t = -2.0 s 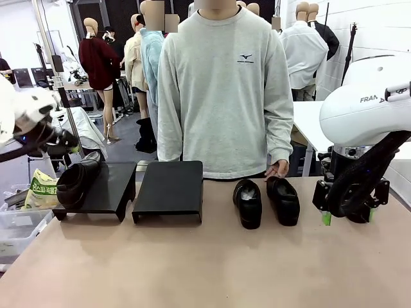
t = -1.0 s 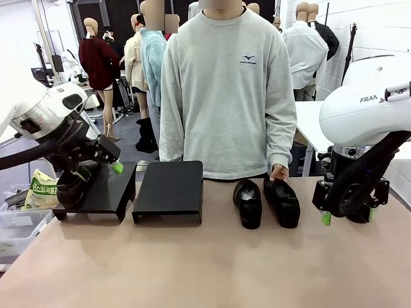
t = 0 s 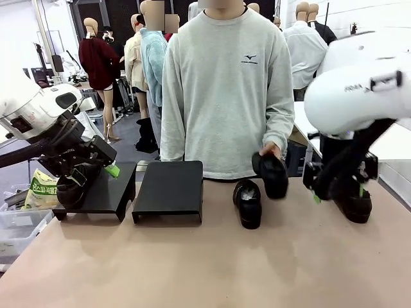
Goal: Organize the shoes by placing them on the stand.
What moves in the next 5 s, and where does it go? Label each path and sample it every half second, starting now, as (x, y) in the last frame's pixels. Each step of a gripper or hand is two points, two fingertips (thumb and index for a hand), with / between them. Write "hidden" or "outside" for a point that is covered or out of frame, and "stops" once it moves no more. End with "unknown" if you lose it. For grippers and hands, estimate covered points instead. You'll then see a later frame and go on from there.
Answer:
black leather loafer: (271, 174) (231, 128) (227, 132) (223, 133) (219, 129) (222, 131) (221, 134) (230, 132) (226, 136) (221, 138) (219, 135)
brown shoe brush: hidden hidden hidden hidden hidden hidden (196, 109) (219, 120) (217, 115) (219, 114) (222, 111)
hand on the left: outside outside outside outside outside (143, 177)/(137, 180) (200, 107)/(209, 96) (222, 116)/(234, 112) (222, 111)/(236, 108) (224, 111)/(237, 111) (227, 107)/(240, 109)
hand on the right: (261, 153)/(266, 160) (241, 121)/(238, 133) (237, 121)/(234, 135) (233, 122)/(230, 136) (229, 120)/(227, 135) (232, 119)/(229, 134) (230, 120)/(230, 134) (237, 119)/(236, 133) (234, 117)/(233, 133) stops
robot's right gripper: (356, 194)/(318, 199) (358, 175)/(327, 179) (355, 183)/(327, 184) (354, 189)/(327, 189) (349, 188)/(323, 189) (348, 193)/(321, 194) (351, 202)/(324, 203) (349, 203)/(331, 204) (344, 204)/(341, 204) (344, 203)/(343, 203) (333, 184)/(331, 184)

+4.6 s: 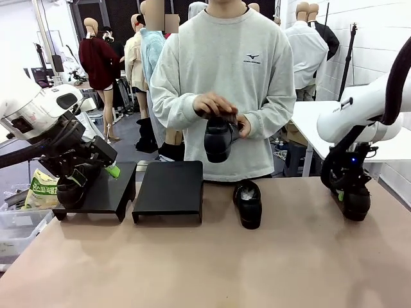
black leather strap shoe: (350, 196) (345, 195) (339, 193) (318, 192) (280, 207) (241, 231) (222, 246) (214, 255) stops
black leather loafer: (220, 139) (219, 135) (218, 130) (216, 121) (213, 114) (207, 113) (211, 111) (222, 109) (225, 104) hidden hidden
brown shoe brush: (219, 114) (223, 110) (227, 105) (229, 105) (227, 103) hidden hidden (227, 97) (226, 90) hidden hidden
hand on the left: (225, 111)/(238, 111) (228, 106)/(241, 109) (231, 101)/(243, 106) (232, 100)/(243, 107) (230, 98)/(238, 104) (226, 95)/(236, 98) (226, 93)/(238, 93) (228, 92)/(241, 89) (225, 85)/(237, 80) (226, 82)/(239, 78) (209, 91)/(219, 85)
hand on the right: (234, 118)/(232, 134) (232, 118)/(232, 133) (231, 117)/(231, 132) (235, 115)/(229, 129) (236, 113)/(226, 126) outside outside outside outside outside outside
robot's right gripper: (343, 200)/(342, 200) (329, 185)/(327, 185) (321, 196)/(320, 195) (310, 192)/(309, 192) (265, 207)/(263, 207) (221, 241)/(219, 241) (205, 249)/(203, 249) (205, 256)/(193, 256) (212, 247)/(182, 245) (214, 235)/(178, 230) (217, 231)/(180, 227)

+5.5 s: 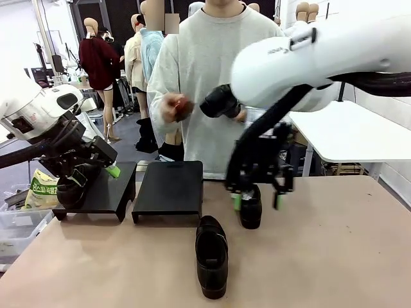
black leather strap shoe: (212, 257) (212, 257) (212, 257) (212, 257) (212, 257) (212, 257) (212, 257) (212, 257) (213, 256) (214, 256) (191, 239)
black leather loafer: (222, 102) (222, 103) (216, 105) (217, 102) (218, 98) (219, 97) (221, 96) (223, 95) (229, 98) (236, 104) (245, 107)
brown shoe brush: (182, 110) (193, 111) (207, 52) (202, 44) (197, 35) (194, 46) (194, 70) (193, 93) (194, 105) (196, 108) hidden
hand on the left: (179, 107)/(185, 99) (189, 106)/(195, 104) (197, 55)/(207, 42) (194, 50)/(201, 33) (192, 45)/(194, 25) (192, 57)/(191, 38) (193, 80)/(190, 66) (194, 102)/(189, 94) (198, 113)/(192, 106) (204, 114)/(198, 108) outside
hand on the right: (237, 110)/(231, 119) (236, 108)/(231, 120) (233, 108)/(227, 123) (234, 108)/(227, 121) (236, 108)/(226, 120) (237, 108)/(226, 119) (238, 108)/(227, 118) (239, 108)/(228, 118) (243, 110)/(230, 120) (249, 113)/(232, 124) (253, 118)/(234, 126)
robot's left gripper: (116, 175)/(85, 181) (119, 176)/(88, 183) (173, 205)/(135, 215) (198, 248)/(159, 254) (202, 247)/(164, 252) (207, 249)/(172, 254) (209, 263)/(174, 266) (211, 266)/(178, 268) (205, 267)/(190, 268) (202, 267)/(201, 267) (203, 255)/(202, 255)
robot's right gripper: (277, 210)/(240, 209) (324, 225)/(288, 223) (318, 223)/(282, 222) stops

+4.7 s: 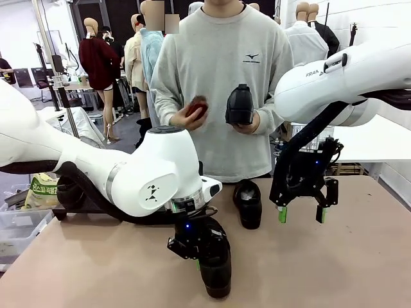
black leather strap shoe: (215, 256) (176, 228) (134, 198) (105, 181) (105, 178) (105, 172) (108, 174) (108, 174) (110, 177) (112, 180) (112, 180)
black leather loafer: (240, 106) (248, 107) (251, 109) (251, 116) (264, 152) (281, 194) (283, 200) stops
hand on the right: (252, 115)/(233, 126) (255, 120)/(235, 126) (255, 123)/(234, 127) (257, 123)/(238, 129) (265, 138)/(254, 142) (269, 168)/(264, 163) (271, 178)/(265, 172) (267, 176)/(262, 170) (261, 170)/(258, 164) (265, 176)/(260, 177) (264, 176)/(260, 177)
robot's left gripper: (203, 267)/(201, 267) (189, 239)/(188, 240) (101, 208)/(100, 209) (84, 191)/(82, 191) (82, 188)/(81, 188) (88, 183)/(87, 183) (89, 184)/(88, 184) (92, 186)/(90, 187) (94, 187)/(93, 187) (100, 184)/(86, 185) (100, 168)/(73, 168)

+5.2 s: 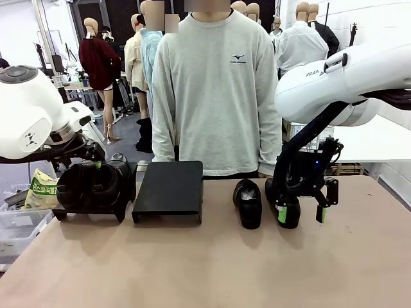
robot's left gripper: (98, 166)/(69, 165) (102, 170)/(73, 170) (102, 169)/(73, 170) (123, 137)/(93, 138) (142, 181)/(110, 183) (105, 189)/(71, 189) (99, 189)/(65, 189) stops
robot's right gripper: (319, 223)/(283, 221) (319, 223)/(283, 221) (319, 223)/(283, 221) (318, 223)/(283, 221) (318, 223)/(283, 221) (318, 223)/(283, 221) (315, 218)/(279, 219) (274, 190)/(241, 195) (255, 196)/(227, 199) (247, 192)/(221, 197) (245, 196)/(219, 199)

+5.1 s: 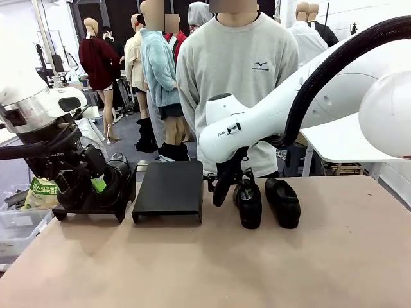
black shoe with white stuffing: (248, 203) (248, 203) (248, 203) (248, 205) (237, 211) (224, 247) (219, 253) (218, 258) stops
robot's right gripper: (245, 197)/(220, 200) (245, 206)/(228, 207) (239, 207)/(236, 207) (236, 207)/(235, 207) (224, 214)/(222, 214) (210, 251)/(208, 251) (207, 258)/(203, 259) (211, 252)/(189, 255) (218, 237)/(183, 241) (218, 238)/(183, 241) (219, 233)/(184, 236)

